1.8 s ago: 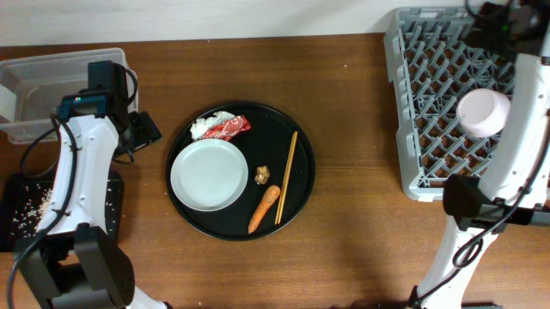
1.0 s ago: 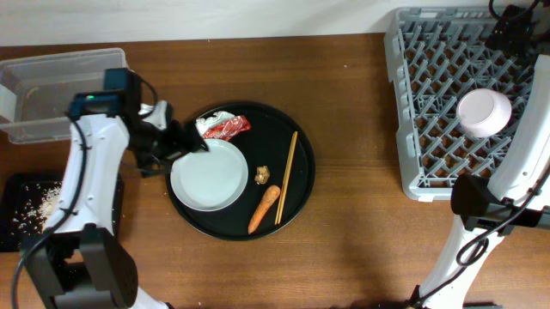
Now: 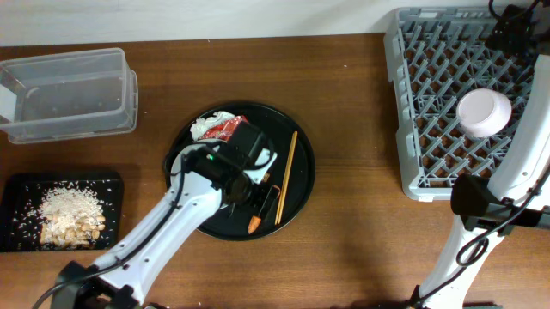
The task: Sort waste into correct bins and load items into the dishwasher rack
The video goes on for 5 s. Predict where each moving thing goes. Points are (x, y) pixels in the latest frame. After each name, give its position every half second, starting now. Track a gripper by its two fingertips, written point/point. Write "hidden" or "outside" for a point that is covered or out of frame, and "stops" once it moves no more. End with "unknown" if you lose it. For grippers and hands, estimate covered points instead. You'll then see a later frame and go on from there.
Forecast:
orange carrot: (264, 208) (264, 208) (264, 208) (264, 208) (262, 208) (263, 190) (142, 154) (62, 184) (55, 218) (60, 228) (59, 229)
robot's left gripper: (244, 195)/(273, 206) (248, 199)/(274, 212) (255, 199)/(279, 214) (256, 201)/(273, 212) (258, 204)/(267, 210) (263, 197)/(269, 200) (141, 148)/(147, 145) (54, 189)/(59, 182) (51, 224)/(54, 216) (60, 221)/(68, 200) (125, 152)/(138, 137)

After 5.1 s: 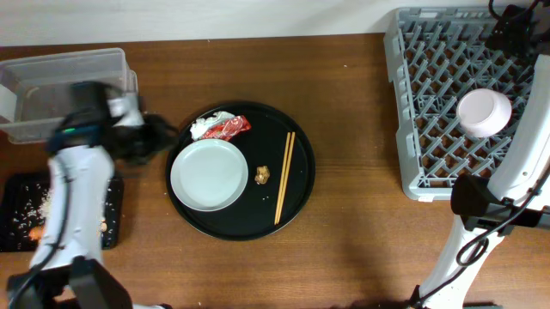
brown food scrap: (262, 175) (262, 175) hidden hidden hidden hidden hidden (81, 154) hidden hidden hidden
robot's left gripper: (162, 146)/(178, 133) (242, 153)/(274, 162) (255, 161)/(280, 174) (256, 166)/(281, 180) (258, 172)/(272, 180) (260, 174)/(270, 180) (259, 139)/(266, 142) (113, 143)/(120, 139) (67, 191)/(72, 184) (53, 223)/(61, 210) (78, 181)/(86, 167)

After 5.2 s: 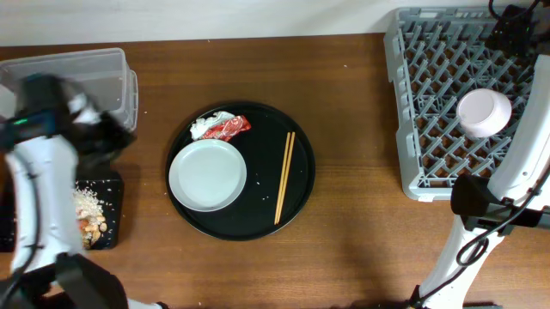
robot's left gripper: (120, 150)/(132, 138) (251, 165)/(268, 165) (239, 160)/(264, 162) (223, 171)/(248, 171) (209, 149)/(239, 146) (203, 129)/(240, 130) (215, 122)/(250, 128) (230, 127)/(251, 134) (240, 130)/(240, 130) (247, 122)/(247, 122) (242, 100)/(242, 100)

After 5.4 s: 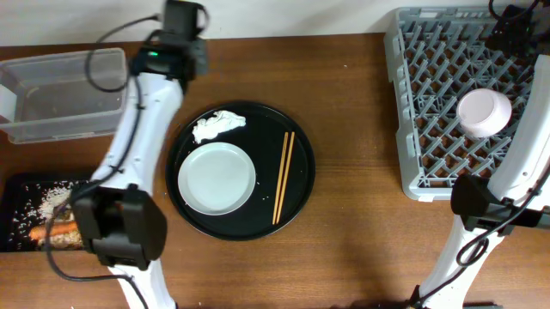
red wrapper: hidden (97, 87) (63, 98) (45, 105) (64, 100) (83, 96) stops
robot's left gripper: (178, 54)/(178, 54) (77, 59)/(77, 59) (55, 79)/(55, 79) (21, 88)/(21, 88) (40, 73)/(40, 73) (47, 103)/(79, 76) (129, 71)/(161, 58) (203, 101)/(237, 104) (204, 119)/(232, 125) (207, 124)/(233, 130) (220, 126)/(220, 126)

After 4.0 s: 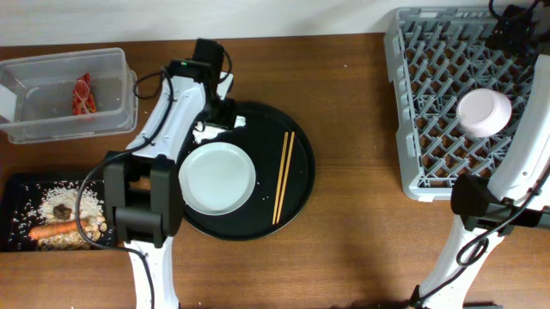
crumpled white napkin: (217, 127) (216, 126) (215, 124) hidden hidden hidden (95, 102) (100, 104) stops
robot's left gripper: (204, 119)/(232, 125) (207, 124)/(233, 130) (220, 126)/(220, 126) (151, 38)/(151, 38) (69, 79)/(83, 72) (51, 95)/(91, 76) (68, 93)/(107, 74) (83, 109)/(125, 85) (45, 183)/(89, 140) (40, 189)/(85, 145) (41, 186)/(84, 145)

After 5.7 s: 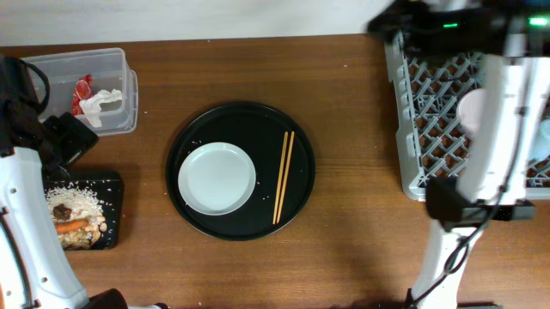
wooden chopstick: (279, 178) (279, 178) (279, 178) (279, 178) (279, 178) (279, 178) (280, 179) (281, 180) (341, 142) (401, 104) (437, 81)
robot's right gripper: (353, 35)/(389, 50) (278, 97)/(324, 98) (249, 143)/(289, 144) (251, 147)/(283, 151) (255, 148)/(285, 152) (257, 149)/(287, 153) (265, 152)/(286, 154) (283, 158)/(284, 158) (317, 88)/(318, 88) (441, 47)/(441, 47) (420, 68)/(438, 69)

